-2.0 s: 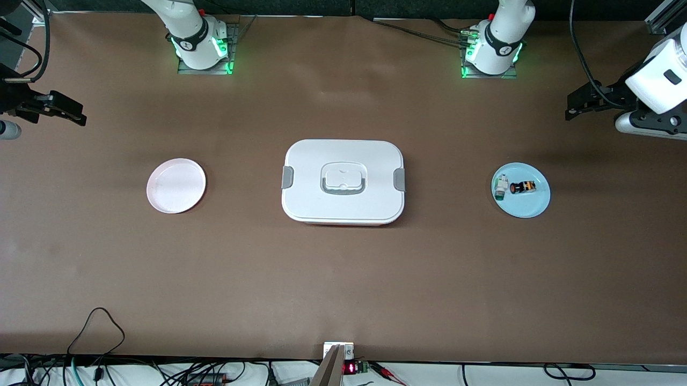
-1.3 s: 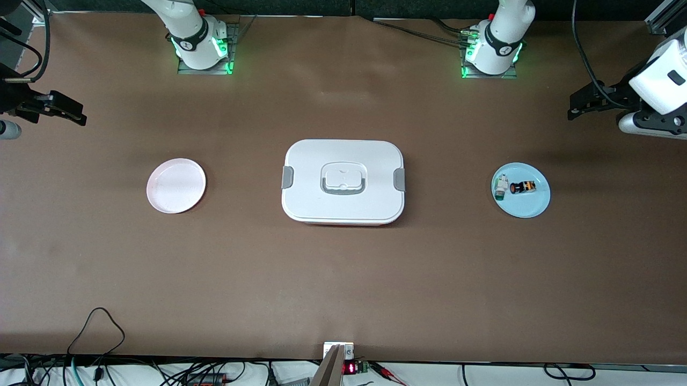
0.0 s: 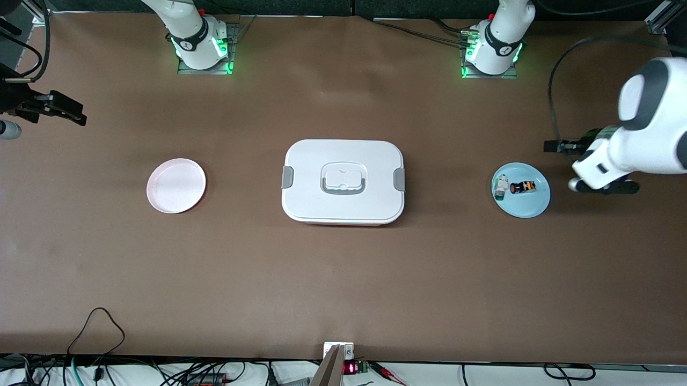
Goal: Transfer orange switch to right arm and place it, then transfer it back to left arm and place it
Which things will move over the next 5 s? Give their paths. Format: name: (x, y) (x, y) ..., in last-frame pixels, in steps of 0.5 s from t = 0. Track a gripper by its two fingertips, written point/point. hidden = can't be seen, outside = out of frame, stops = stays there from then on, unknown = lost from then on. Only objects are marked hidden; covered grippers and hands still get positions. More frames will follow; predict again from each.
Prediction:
orange and black switch: (523, 187) (523, 187) (523, 187) (523, 187) (523, 187) (523, 187) (523, 186) (523, 185) (523, 166) (504, 124) (457, 58)
robot's left gripper: (546, 147)/(582, 147) (524, 170)/(556, 170) (510, 182)/(539, 182) (512, 183)/(539, 183) (514, 185)/(541, 184) (513, 186)/(539, 185) (514, 187)/(537, 187) (515, 186)/(535, 188) (517, 169)/(538, 172) (498, 127)/(520, 129) (448, 60)/(472, 55)
robot's right gripper: (39, 119)/(82, 122) (39, 119)/(82, 122) (39, 119)/(82, 122) (39, 119)/(82, 122) (39, 119)/(82, 121) (39, 119)/(83, 121) (39, 119)/(83, 121) (39, 119)/(83, 121) (40, 119)/(83, 121) (39, 119)/(83, 121) (31, 110)/(74, 110)

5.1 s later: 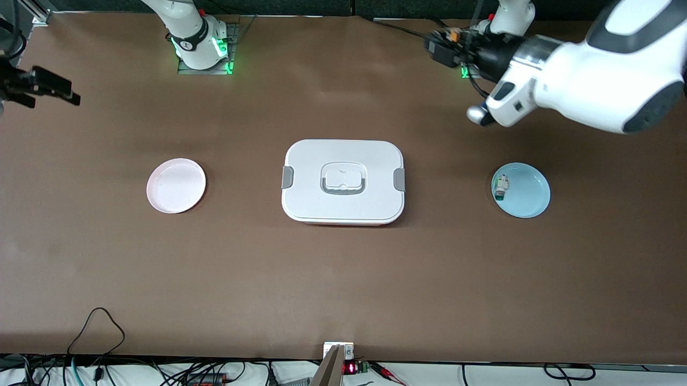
orange and black switch: (444, 41) (393, 50) (342, 60) (314, 66) (316, 68) (317, 69) (319, 71) stops
robot's left gripper: (424, 40)/(450, 34) (357, 45)/(378, 27) (302, 78)/(319, 53) (303, 82)/(320, 57) (304, 83)/(321, 58) (305, 84)/(321, 58) (308, 87)/(324, 61) stops
robot's right gripper: (38, 103)/(79, 101) (99, 116)/(123, 104) (158, 132)/(164, 118) (209, 129)/(204, 109) (235, 125)/(222, 96) (259, 117)/(249, 76) (298, 104)/(286, 66) (315, 98)/(305, 61) (321, 93)/(311, 56) (333, 89)/(325, 52) (334, 87)/(327, 55)

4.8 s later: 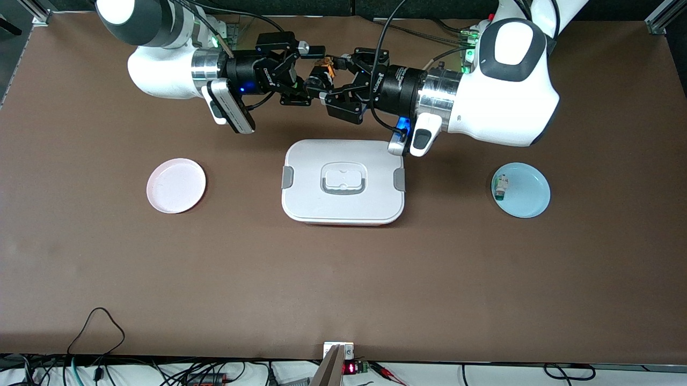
orange and black switch: (321, 72) (320, 73) (320, 74) (319, 74) (317, 76) (316, 78) (318, 79) (316, 86) (300, 108) (262, 136) (228, 149)
robot's left gripper: (309, 88)/(324, 62) (308, 87)/(324, 60) (308, 86)/(324, 59) (308, 88)/(325, 58) (309, 93)/(330, 57) (313, 97)/(333, 60) (313, 94)/(334, 60) (355, 101)/(380, 78) (412, 103)/(443, 87) (480, 98)/(521, 96) (529, 107)/(571, 112)
robot's right gripper: (333, 88)/(325, 53) (336, 79)/(332, 62) (336, 77)/(333, 62) (336, 77)/(333, 62) (334, 77)/(331, 62) (333, 74)/(330, 59) (335, 78)/(333, 63) (332, 84)/(332, 69) (317, 107)/(318, 94) (271, 137)/(274, 127) (232, 148)/(238, 140)

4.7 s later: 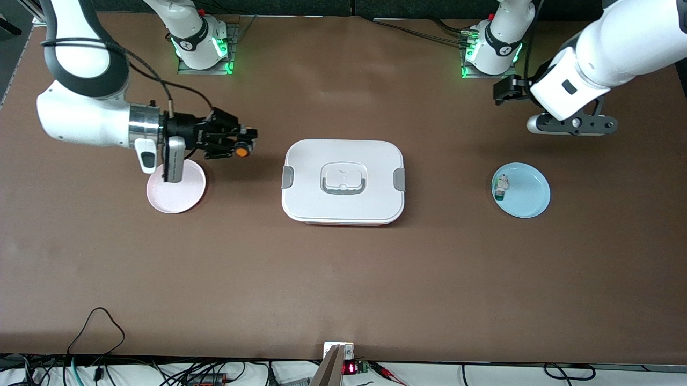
orange and black switch: (244, 146) (220, 151) (198, 158) (180, 168) (171, 181) stops
robot's left gripper: (498, 100)/(540, 102) (550, 111)/(591, 117) (561, 121)/(601, 130) (559, 124)/(599, 136) (549, 110)/(592, 119) (546, 112)/(589, 121) (543, 113)/(587, 121) (542, 114)/(586, 121) (550, 110)/(596, 115) (542, 108)/(587, 114) (537, 101)/(583, 106)
robot's right gripper: (252, 145)/(256, 135) (222, 148)/(229, 142) (195, 155)/(203, 148) (170, 172)/(176, 162) (159, 188)/(164, 178) (164, 190)/(167, 180) (169, 191)/(171, 181) (172, 188)/(174, 178) (169, 194)/(174, 173) (152, 198)/(165, 171) (130, 186)/(156, 165)

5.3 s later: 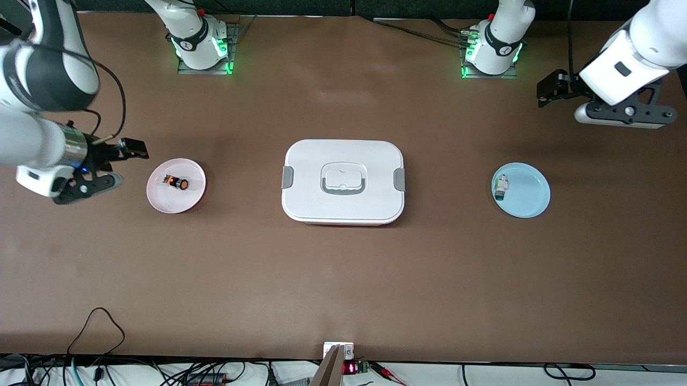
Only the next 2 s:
robot's left gripper: (540, 103)/(585, 107) (553, 111)/(598, 114) (546, 111)/(591, 114) (551, 112)/(597, 115) (561, 114)/(606, 115)
robot's right gripper: (111, 167)/(145, 155) (100, 121)/(139, 117) (61, 120)/(107, 125) (29, 133)/(72, 142) (40, 136)/(82, 141)

